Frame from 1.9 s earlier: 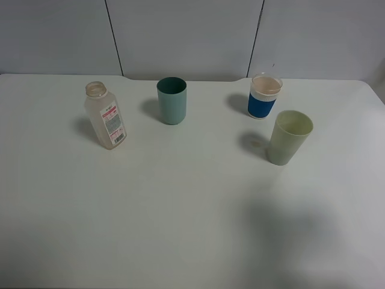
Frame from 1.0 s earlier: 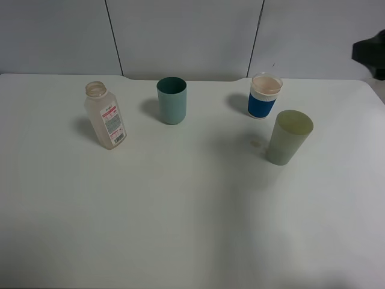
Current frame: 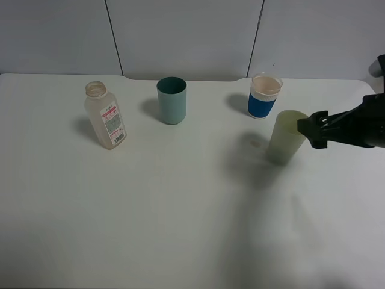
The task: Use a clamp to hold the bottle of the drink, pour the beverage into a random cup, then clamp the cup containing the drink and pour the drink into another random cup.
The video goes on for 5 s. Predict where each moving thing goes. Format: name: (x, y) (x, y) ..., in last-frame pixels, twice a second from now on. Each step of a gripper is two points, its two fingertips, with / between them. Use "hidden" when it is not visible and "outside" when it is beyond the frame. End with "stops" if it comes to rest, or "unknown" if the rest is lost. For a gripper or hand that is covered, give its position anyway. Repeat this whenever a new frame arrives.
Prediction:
pale green plastic cup: (289, 137) (289, 137) (289, 137) (289, 137) (289, 137) (288, 137) (285, 136) (280, 136) (280, 130) (298, 95) (295, 72)
black robot gripper: (298, 126)/(301, 121) (294, 150)/(298, 145) (285, 158)/(303, 152) (275, 166)/(307, 159) (266, 163)/(305, 153) (259, 152)/(299, 143) (256, 148)/(293, 139) (256, 148)/(288, 139) (257, 141)/(288, 132) (271, 108)/(303, 101) (269, 85)/(300, 79)

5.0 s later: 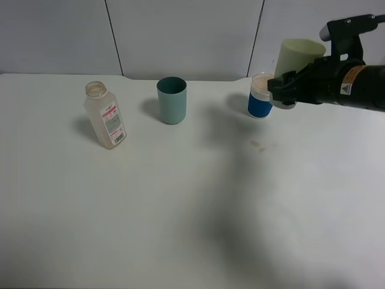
pale green plastic cup: (295, 72) (321, 37) (347, 30) (339, 47) (324, 54) (308, 43) (292, 32) (297, 33) (302, 32) (302, 36) (301, 37)
black robot gripper: (269, 85)/(300, 79) (290, 52)/(324, 48) (308, 49)/(342, 42) (300, 68)/(331, 57) (288, 77)/(317, 64) (276, 73)/(304, 60) (264, 70)/(291, 57) (271, 73)/(297, 59) (275, 74)/(301, 59) (277, 78)/(302, 62) (281, 82)/(304, 65)

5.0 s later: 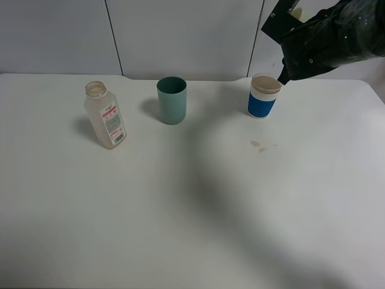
pale green plastic cup: (301, 37) (302, 36) (304, 36) (305, 36) (305, 36) (306, 36) (307, 35) (308, 34) (309, 34) (309, 33) (284, 32)
black robot gripper: (281, 82)/(304, 65) (287, 83)/(308, 65) (292, 83)/(312, 66) (296, 84)/(315, 66) (300, 84)/(317, 66) (304, 84)/(320, 66) (309, 83)/(324, 65) (313, 82)/(327, 63) (319, 81)/(331, 62) (309, 81)/(324, 62) (274, 74)/(297, 59)

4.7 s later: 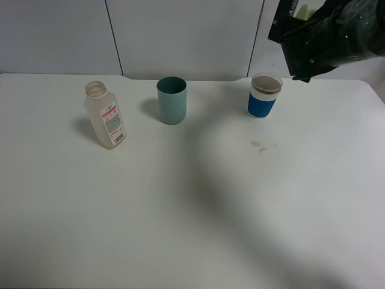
pale green plastic cup: (309, 33) (271, 32) (232, 31) (204, 35) (198, 66) (197, 105) (189, 133) (189, 138) stops
black robot gripper: (304, 81)/(321, 63) (258, 70)/(283, 58) (212, 59)/(244, 53) (182, 57)/(216, 53) (177, 87)/(209, 80) (178, 123)/(208, 116) (175, 149)/(203, 140) (173, 153)/(202, 145) (172, 152)/(201, 145) (168, 157)/(204, 145) (166, 155)/(209, 140)

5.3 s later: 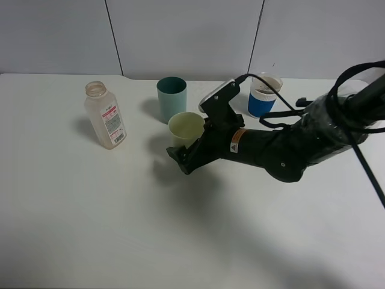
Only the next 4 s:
black robot gripper: (168, 151)/(210, 135) (196, 104)/(237, 89) (314, 62)/(332, 50) (381, 39)/(384, 29) outside outside outside outside outside

